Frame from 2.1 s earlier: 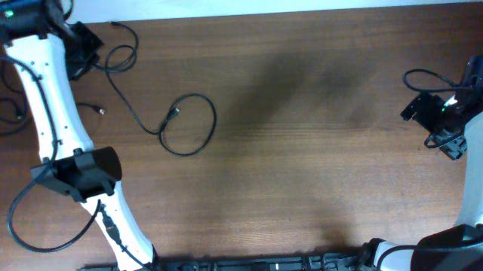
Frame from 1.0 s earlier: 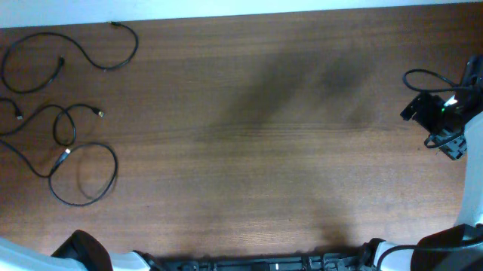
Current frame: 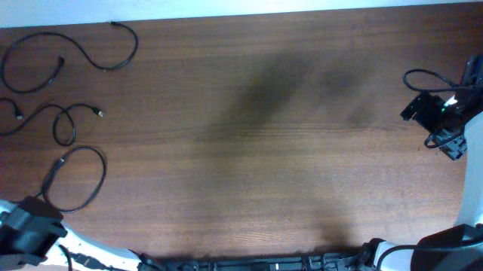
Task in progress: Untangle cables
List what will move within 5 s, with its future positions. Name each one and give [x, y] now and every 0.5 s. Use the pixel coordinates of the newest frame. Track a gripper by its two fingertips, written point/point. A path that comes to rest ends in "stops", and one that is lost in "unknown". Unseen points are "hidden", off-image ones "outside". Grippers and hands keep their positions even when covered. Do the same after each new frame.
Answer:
left gripper: outside outside [15, 166]/[14, 181] [40, 156]/[36, 179] [61, 134]/[54, 158] [71, 116]/[64, 138] [57, 110]/[49, 131] [29, 118]/[22, 136] [35, 126]/[29, 145] [32, 126]/[28, 146] outside

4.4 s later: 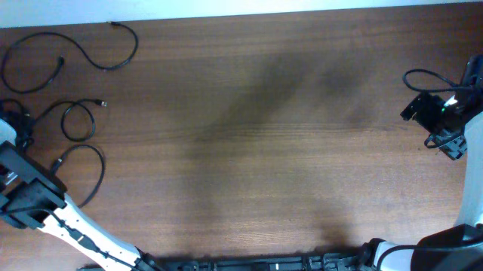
left gripper: [32, 126]/[28, 146] outside outside [51, 123]/[36, 144] [64, 135]/[52, 153] [63, 131]/[52, 147] [57, 98]/[42, 118] [100, 61]/[93, 89] [151, 91]/[143, 146] [161, 103]/[156, 153] [172, 115]/[168, 160]
right gripper: [403, 116]/[428, 143] [403, 116]/[428, 143] [403, 116]/[428, 143] [403, 116]/[428, 143] [403, 116]/[428, 143] [403, 116]/[428, 143] [403, 116]/[428, 143] [403, 115]/[428, 143] [400, 120]/[427, 146] [391, 150]/[429, 167] [383, 180]/[431, 188]

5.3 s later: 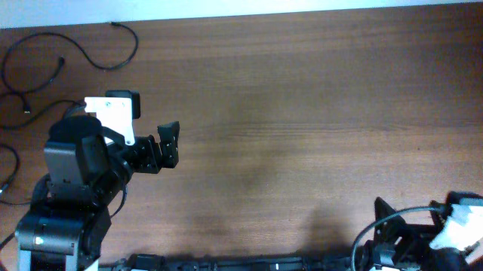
left gripper: [178, 123]/[176, 165] [178, 123]/[176, 165] [179, 123]/[176, 165] [179, 123]/[177, 165] [179, 123]/[177, 165] [179, 133]/[177, 173] [184, 154]/[183, 192] [168, 158]/[181, 184] [146, 158]/[177, 169] [128, 157]/[172, 156] [125, 158]/[169, 156]
right gripper: [377, 198]/[432, 201] [366, 179]/[417, 180] [354, 160]/[402, 160] [345, 145]/[390, 143] stops

